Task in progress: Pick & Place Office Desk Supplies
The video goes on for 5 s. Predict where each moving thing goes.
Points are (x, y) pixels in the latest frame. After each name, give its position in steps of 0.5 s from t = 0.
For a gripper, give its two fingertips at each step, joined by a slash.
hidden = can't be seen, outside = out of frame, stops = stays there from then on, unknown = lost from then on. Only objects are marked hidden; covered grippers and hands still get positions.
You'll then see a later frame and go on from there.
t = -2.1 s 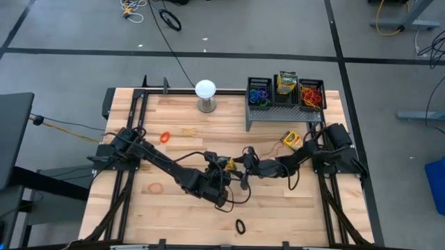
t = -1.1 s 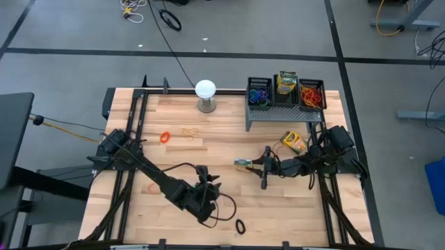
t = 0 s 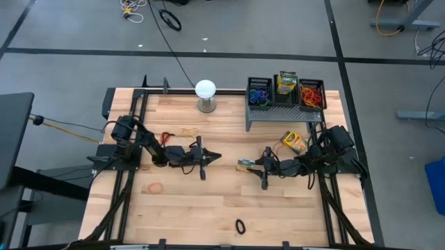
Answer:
yellow crayon box: (245, 165) (245, 165) (245, 165) (245, 165) (245, 165) hidden hidden hidden hidden hidden (262, 128)
robot's right gripper: (246, 169)/(247, 163) (247, 171)/(249, 161) (247, 171)/(249, 159) (249, 172)/(251, 161) (251, 171)/(254, 160) (254, 175)/(258, 160) (250, 169)/(255, 152) (244, 169)/(245, 153) (244, 167)/(245, 155) (247, 163)/(247, 158) (275, 124)/(276, 119)

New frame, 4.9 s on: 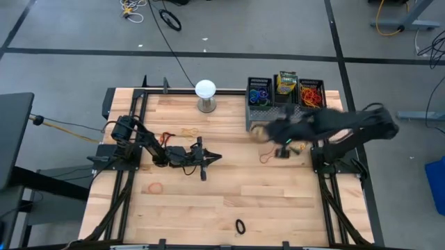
yellow crayon box: (259, 133) (275, 104) (285, 87) (285, 89) (286, 91) stops
robot's left gripper: (222, 156)/(222, 157) (222, 156)/(222, 157) (222, 156)/(222, 157) (222, 156)/(222, 157) (222, 156)/(222, 157) (222, 156)/(222, 157) (222, 156)/(222, 157) (222, 156)/(222, 157) (214, 165)/(214, 165) (169, 192)/(170, 196) (156, 190)/(158, 197)
robot's right gripper: (268, 135)/(269, 129) (288, 97)/(289, 92) (290, 89)/(291, 84) (286, 91)/(287, 86) (287, 89)/(289, 80) (287, 85)/(289, 78) (271, 110)/(271, 110) (257, 150)/(257, 150) (259, 158)/(259, 158) (257, 162)/(257, 162) (256, 163)/(256, 163)

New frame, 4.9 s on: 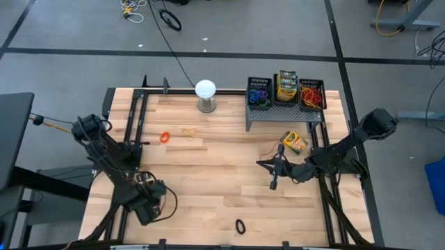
thin orange rubber band: hidden hidden hidden (225, 185) (234, 183) (233, 181) (251, 164) hidden hidden hidden hidden
robot's left gripper: (156, 191)/(158, 199) (160, 191)/(161, 197) (179, 197)/(179, 197) (221, 186)/(221, 186) (233, 182)/(232, 182) (232, 178)/(231, 181) (219, 168)/(218, 173) (212, 166)/(211, 169) stops
robot's right gripper: (256, 163)/(256, 162) (255, 165)/(255, 165) (255, 166)/(256, 165) (250, 178)/(250, 176) (234, 186)/(235, 177) (236, 182)/(236, 182) (251, 164)/(251, 164) (291, 105)/(291, 105) (313, 89)/(313, 89) (313, 91)/(316, 90) (316, 89)/(325, 85)

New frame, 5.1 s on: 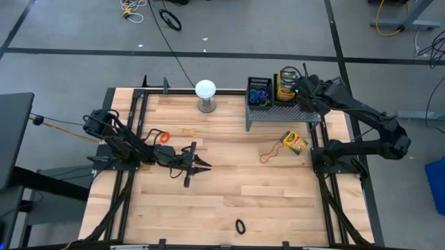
robot's left gripper: (212, 166)/(211, 169) (212, 165)/(211, 168) (213, 164)/(213, 167) (216, 162)/(216, 165) (213, 163)/(213, 165) (214, 165)/(214, 167) (215, 168)/(215, 170) (216, 167)/(216, 170) (216, 167)/(216, 170) (216, 167)/(216, 169) (219, 158)/(219, 160)
robot's right gripper: (317, 89)/(326, 85) (317, 93)/(327, 89) (319, 101)/(328, 95) (295, 123)/(295, 123) (266, 164)/(266, 163) (261, 180)/(261, 177) (253, 222)/(249, 214) (240, 222)/(238, 214) (240, 224)/(239, 219) (244, 197)/(244, 196) (263, 120)/(263, 120)

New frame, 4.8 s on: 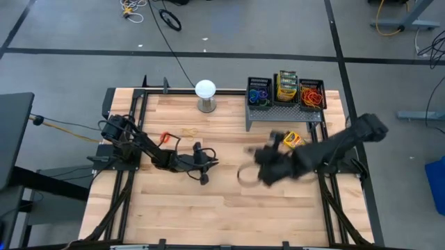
robot's right gripper: (256, 151)/(256, 151) (268, 94)/(268, 93) (264, 94)/(268, 89) (266, 111)/(266, 110) (256, 159)/(256, 159) (271, 157)/(272, 152) (270, 157)/(270, 149) (270, 158)/(270, 153) (270, 155)/(270, 155) (286, 141)/(286, 141) (304, 105)/(304, 105)

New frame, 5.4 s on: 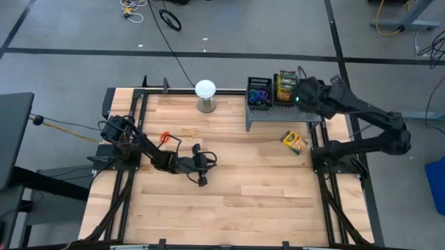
robot's right gripper: (317, 88)/(317, 88) (315, 87)/(315, 87) (310, 91)/(318, 87) (312, 96)/(312, 96) (305, 86)/(311, 85) (307, 76)/(319, 75) (305, 100)/(307, 99) (290, 135)/(291, 135) (295, 136)/(295, 136) (297, 141)/(297, 141) (284, 154)/(285, 153)

